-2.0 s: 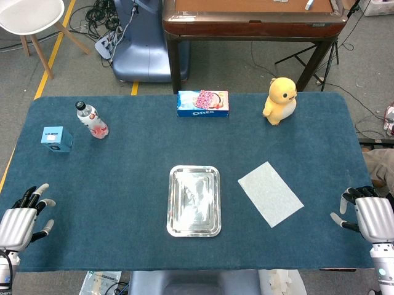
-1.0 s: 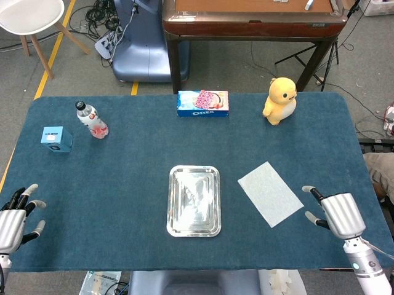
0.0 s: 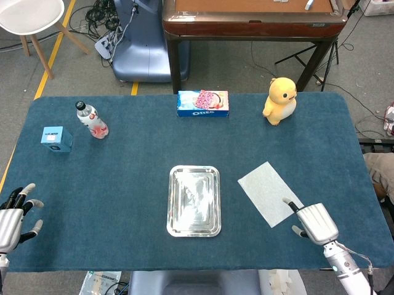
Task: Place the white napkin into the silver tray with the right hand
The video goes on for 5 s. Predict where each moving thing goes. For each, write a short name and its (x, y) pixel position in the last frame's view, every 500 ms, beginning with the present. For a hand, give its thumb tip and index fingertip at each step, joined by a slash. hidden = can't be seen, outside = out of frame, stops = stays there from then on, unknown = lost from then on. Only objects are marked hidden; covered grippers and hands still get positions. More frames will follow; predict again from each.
white napkin: (270, 194) (270, 194) (270, 194) (270, 194) (269, 193) (268, 191) (268, 190) (267, 190) (265, 187) (253, 181) (224, 177)
left robot hand: (41, 221)/(43, 205) (40, 221)/(42, 205) (39, 221)/(41, 205) (38, 221)/(40, 205) (38, 221)/(40, 205) (38, 221)/(40, 205) (38, 221)/(39, 205) (35, 219)/(36, 204) (28, 218)/(29, 202) stops
right robot hand: (292, 227)/(283, 199) (287, 227)/(275, 195) (282, 225)/(269, 194) (277, 223)/(267, 195) (273, 222)/(263, 194) (270, 219)/(268, 206) (269, 217)/(268, 209) (269, 211)/(270, 209) (268, 202)/(270, 200) (254, 191)/(257, 188) (225, 185)/(227, 182)

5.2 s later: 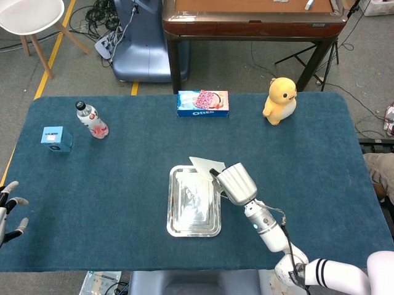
white napkin: (212, 175) (193, 184) (192, 191) (193, 194) (195, 197) (196, 196) (196, 195) (195, 198) stops
right robot hand: (213, 183)/(214, 179) (192, 194)/(193, 191) (189, 203)/(190, 200) (189, 207)/(190, 204) (190, 206)/(191, 203) (193, 203)/(195, 200) (196, 202)/(197, 199) (194, 212)/(180, 179) (189, 217)/(175, 183) (214, 206)/(209, 190) (268, 198)/(268, 186)

